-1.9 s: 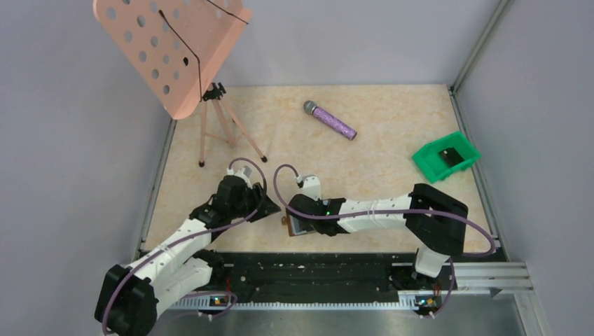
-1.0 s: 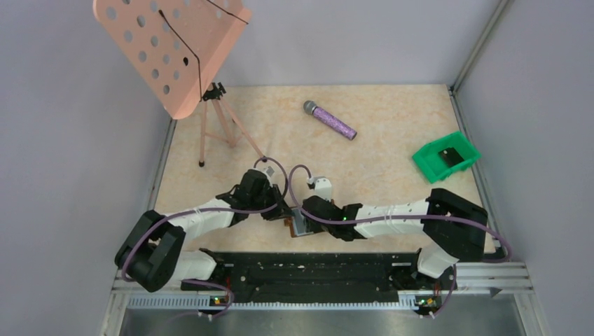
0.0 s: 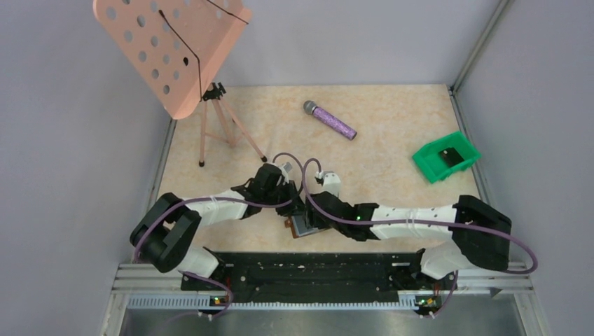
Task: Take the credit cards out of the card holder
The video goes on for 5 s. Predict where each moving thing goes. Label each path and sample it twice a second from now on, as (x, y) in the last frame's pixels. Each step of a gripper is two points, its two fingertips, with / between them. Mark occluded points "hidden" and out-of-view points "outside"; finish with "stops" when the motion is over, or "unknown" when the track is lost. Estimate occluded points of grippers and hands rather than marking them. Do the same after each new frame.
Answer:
robot's left gripper: (307, 212)/(309, 212) (314, 212)/(316, 211) (302, 202)/(305, 201) (287, 219)/(290, 218) (282, 224)/(285, 223) stops

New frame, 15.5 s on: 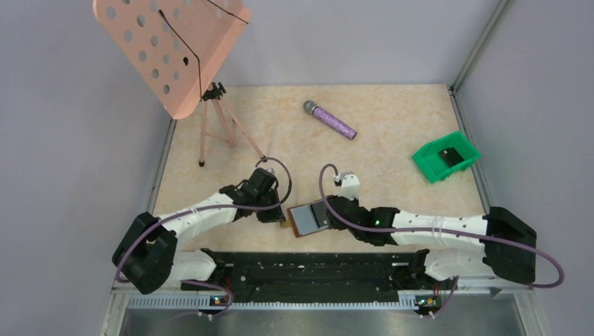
black credit card: (322, 213) (323, 214) (324, 214) (323, 214) (322, 215) (322, 215) (322, 215) (321, 216) (317, 215) (310, 212) (305, 212)
robot's left gripper: (283, 220)/(284, 219) (290, 203)/(294, 202) (304, 205)/(308, 204) (305, 210)/(309, 209) (307, 212)/(312, 211) (309, 212)/(313, 211) (311, 213)/(315, 212) (314, 213)/(314, 213) (311, 212)/(311, 212) (303, 209)/(303, 209) (298, 207)/(298, 207)
robot's right gripper: (329, 214)/(340, 211) (327, 206)/(333, 205) (325, 213)/(331, 212) (327, 217)/(332, 216) (327, 218)/(330, 218) (327, 218)/(330, 218) (327, 219)/(330, 218) (328, 219)/(330, 219) (334, 219)/(336, 219) (335, 218)/(337, 218) (326, 213)/(333, 212)

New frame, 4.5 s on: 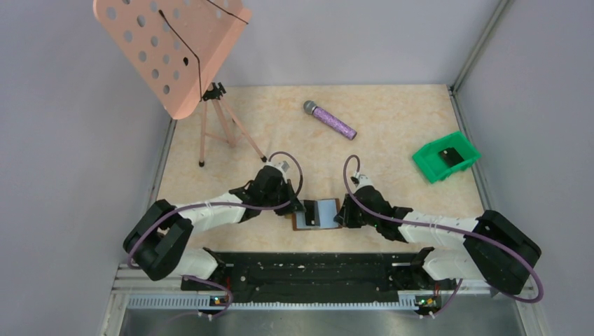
black credit card: (311, 213) (305, 212) (304, 214) (307, 221) (309, 222) (309, 219) (315, 192) (313, 187) (313, 201) (321, 196) (356, 155)
robot's left gripper: (304, 209)/(304, 209) (298, 207)/(298, 207) (297, 210)/(297, 210) (302, 217)/(302, 217) (304, 217)/(304, 217) (300, 214)/(307, 216) (310, 201)/(315, 201) (311, 198)/(311, 198) (309, 211)/(309, 211) (308, 214)/(309, 214) (292, 208)/(309, 210)
robot's right gripper: (335, 218)/(337, 218) (327, 213)/(333, 212) (317, 203)/(324, 198) (312, 211)/(318, 202) (312, 214)/(313, 211) (315, 212)/(316, 212) (323, 188)/(323, 188) (325, 195)/(329, 192) (324, 202)/(326, 195) (321, 196)/(322, 196) (357, 155)/(357, 155)

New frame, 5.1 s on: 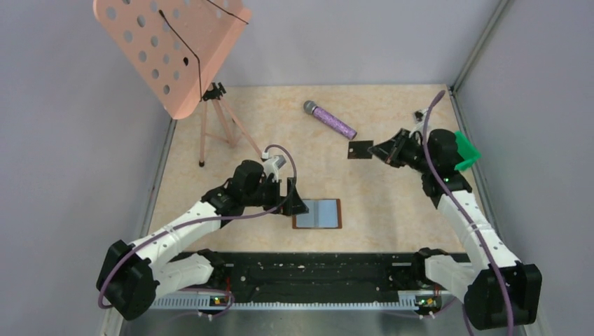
black credit card: (361, 149) (425, 151) (449, 154) stops
robot's left gripper: (289, 207)/(308, 210) (277, 208)/(298, 210) (275, 209)/(297, 211) stops
robot's right gripper: (369, 149)/(369, 149) (439, 153)/(440, 154) (454, 150)/(454, 150) (449, 154)/(450, 154) (445, 156)/(445, 157) (446, 155)/(447, 155) (447, 153)/(447, 153) (456, 150)/(456, 151) (465, 147)/(465, 147) (463, 147)/(463, 147) (460, 149)/(460, 150)

